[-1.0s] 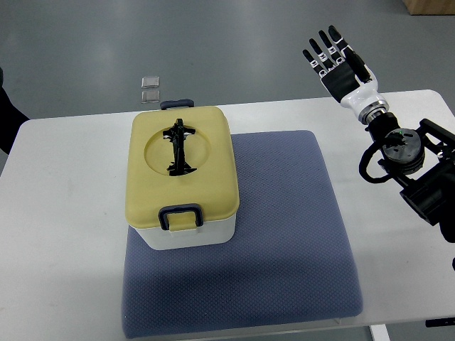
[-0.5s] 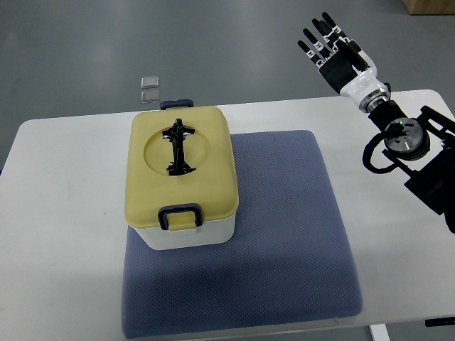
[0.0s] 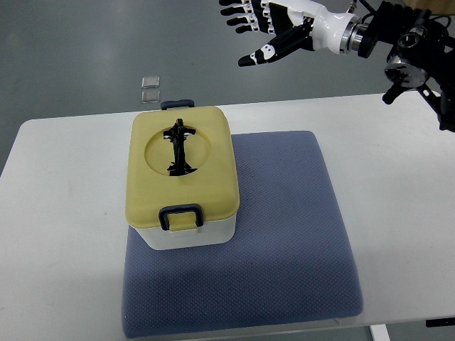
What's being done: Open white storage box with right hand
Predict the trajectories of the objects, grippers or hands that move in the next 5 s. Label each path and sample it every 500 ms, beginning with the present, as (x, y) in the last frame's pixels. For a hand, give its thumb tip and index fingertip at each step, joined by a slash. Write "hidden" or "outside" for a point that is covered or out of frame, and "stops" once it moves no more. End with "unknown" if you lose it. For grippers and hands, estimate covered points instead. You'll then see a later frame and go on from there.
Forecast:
yellow lid with black handle: (181, 166) (181, 166) (181, 166) (181, 166) (181, 166) (181, 166) (182, 159) (187, 127) (243, 109) (316, 130) (312, 174)
white and black robot hand: (240, 63)/(221, 2) (222, 121)/(174, 73) (211, 134)/(164, 91) (195, 144)/(148, 102) (185, 150)/(139, 111) (185, 147)/(144, 123) (186, 135)/(157, 129) (196, 99)/(165, 92) (252, 79)/(222, 72) (328, 102)/(300, 95) (329, 148)/(299, 138)

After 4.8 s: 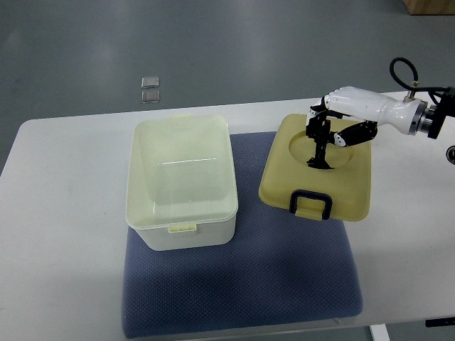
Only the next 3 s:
yellow lid with black handle: (318, 166) (304, 187) (290, 207) (286, 215) stops
white and black robot hand: (336, 139)/(309, 134) (318, 162)/(284, 145) (301, 185)/(259, 157) (311, 188)/(266, 151) (336, 169)/(295, 127) (349, 115)/(320, 80) (362, 62)/(346, 34)

